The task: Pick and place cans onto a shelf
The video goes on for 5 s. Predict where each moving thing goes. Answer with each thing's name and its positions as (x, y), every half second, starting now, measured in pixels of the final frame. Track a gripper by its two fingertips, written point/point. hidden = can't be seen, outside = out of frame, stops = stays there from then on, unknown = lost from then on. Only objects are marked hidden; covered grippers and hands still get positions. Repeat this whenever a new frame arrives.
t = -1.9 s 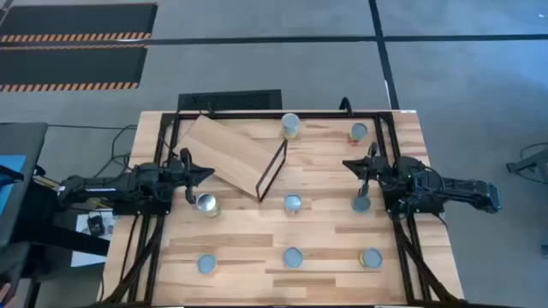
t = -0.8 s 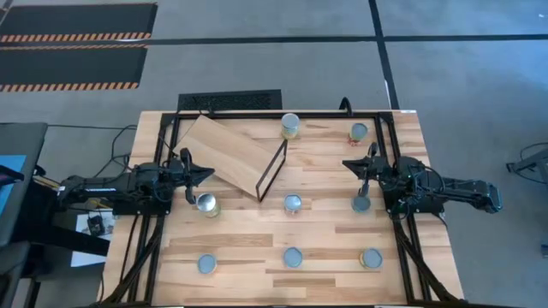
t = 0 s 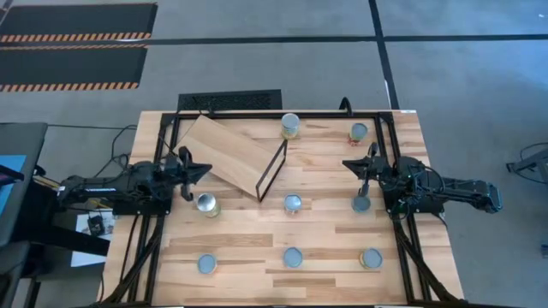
tall can with green label: (208, 205) (208, 205) (208, 205) (208, 205) (208, 205) (208, 197) (207, 155) (206, 127) (207, 122) stops
robot's left gripper: (212, 167)/(212, 167) (217, 173)/(217, 173) (219, 194)/(219, 194) (206, 211)/(207, 215) (207, 206)/(209, 214) (210, 211)/(210, 211) (217, 154)/(217, 154) (211, 121)/(211, 121) stops

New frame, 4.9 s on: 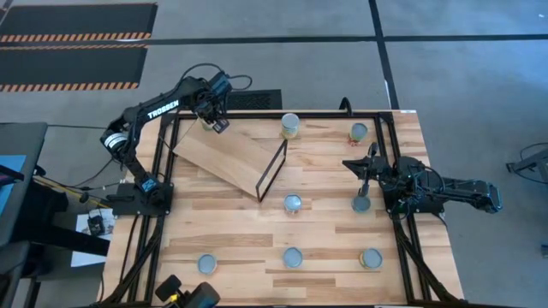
robot's left gripper: (209, 117)/(211, 118) (208, 119)/(209, 121) (207, 121)/(208, 122) (216, 111)/(218, 113) (233, 150)/(234, 152) (230, 156)/(230, 156) (228, 149)/(228, 149) stops
robot's right gripper: (343, 162)/(343, 160) (343, 162)/(343, 160) (343, 162)/(343, 160) (343, 162)/(343, 160) (343, 162)/(343, 160) (343, 161)/(344, 159) (356, 137)/(357, 136) (356, 131)/(357, 130) (351, 128)/(357, 125) (349, 130)/(355, 128) (345, 129)/(346, 129)

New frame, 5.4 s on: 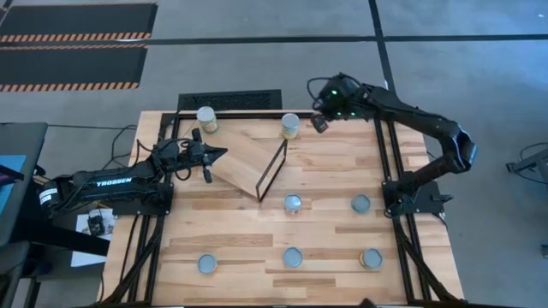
can with green and red label: hidden (252, 133) (250, 139) (248, 147) (248, 148) (248, 149) (248, 149) (248, 149) (248, 149) (246, 147) (236, 138)
robot's left gripper: (228, 150)/(228, 150) (228, 150)/(228, 150) (228, 151)/(228, 151) (228, 151)/(228, 151) (228, 151)/(228, 151) (228, 151)/(228, 151) (229, 155)/(229, 155) (234, 161)/(234, 161) (244, 152)/(244, 155) (248, 148)/(248, 153) (238, 137)/(238, 138)
robot's right gripper: (319, 112)/(319, 112) (261, 124)/(261, 123) (246, 147)/(246, 146) (246, 150)/(246, 149) (247, 151)/(246, 149) (246, 152)/(246, 148) (270, 148)/(270, 148) (297, 144)/(297, 144) (309, 146)/(309, 146) stops

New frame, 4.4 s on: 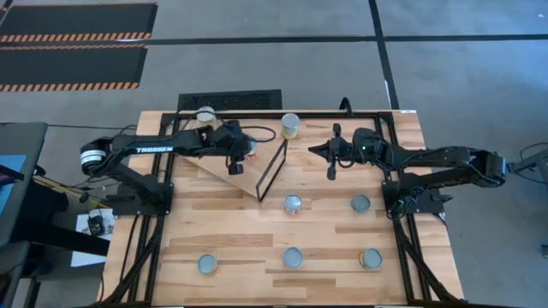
can with green and red label: (248, 149) (238, 140) (227, 131) stops
robot's left gripper: (248, 146)/(248, 152) (241, 141)/(241, 141) (231, 129)/(232, 129) (230, 128)/(230, 129) (229, 128)/(229, 130) (229, 128)/(230, 129) (234, 128)/(234, 129) (243, 157)/(243, 158) (243, 169)/(243, 169) (243, 172)/(243, 172) (242, 174)/(242, 174)
robot's right gripper: (308, 150)/(308, 150) (308, 149)/(308, 149) (308, 149)/(308, 149) (308, 149)/(308, 148) (308, 149)/(308, 148) (308, 149)/(308, 149) (308, 149)/(308, 149) (306, 150)/(306, 150) (305, 186)/(305, 185) (297, 207)/(298, 199) (294, 215)/(294, 206)

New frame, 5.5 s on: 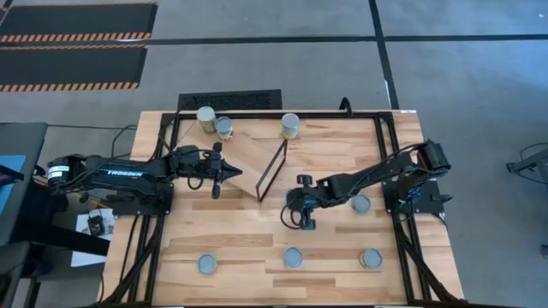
can with red and white label: (292, 203) (287, 180) (275, 142) (255, 140) (252, 146) (250, 151) (247, 156) (245, 158) (243, 161) (240, 153) (237, 143)
robot's left gripper: (242, 172)/(242, 173) (242, 171)/(242, 171) (240, 158)/(240, 159) (239, 160)/(239, 160) (239, 161)/(239, 162) (239, 152)/(240, 157) (240, 159)/(240, 166) (240, 160)/(240, 166) (240, 163)/(239, 168) (238, 167)/(238, 167) (235, 149)/(235, 149)
robot's right gripper: (293, 207)/(293, 207) (288, 194)/(288, 193) (277, 143)/(277, 142) (256, 147)/(255, 146) (252, 153)/(252, 153) (252, 156)/(252, 155) (250, 164)/(250, 163) (247, 166)/(247, 165) (246, 169)/(246, 169) (243, 172)/(241, 168) (277, 152)/(277, 151)

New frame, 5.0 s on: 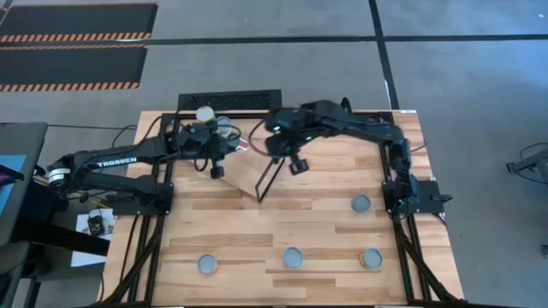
robot's left gripper: (235, 149)/(235, 149) (242, 145)/(242, 145) (243, 145)/(243, 145) (243, 144)/(243, 144) (243, 144)/(243, 144) (243, 145)/(243, 145) (243, 145)/(243, 145) (244, 143)/(244, 146) (247, 141)/(248, 143) (246, 161)/(246, 161) (243, 169)/(243, 169)
robot's right gripper: (277, 152)/(277, 151) (296, 151)/(296, 151) (302, 158)/(302, 158) (301, 159)/(301, 158) (302, 159)/(301, 158) (301, 159)/(301, 158) (301, 161)/(301, 161) (301, 163)/(301, 162) (298, 177)/(298, 177) (322, 200)/(322, 199) (351, 212)/(358, 205)

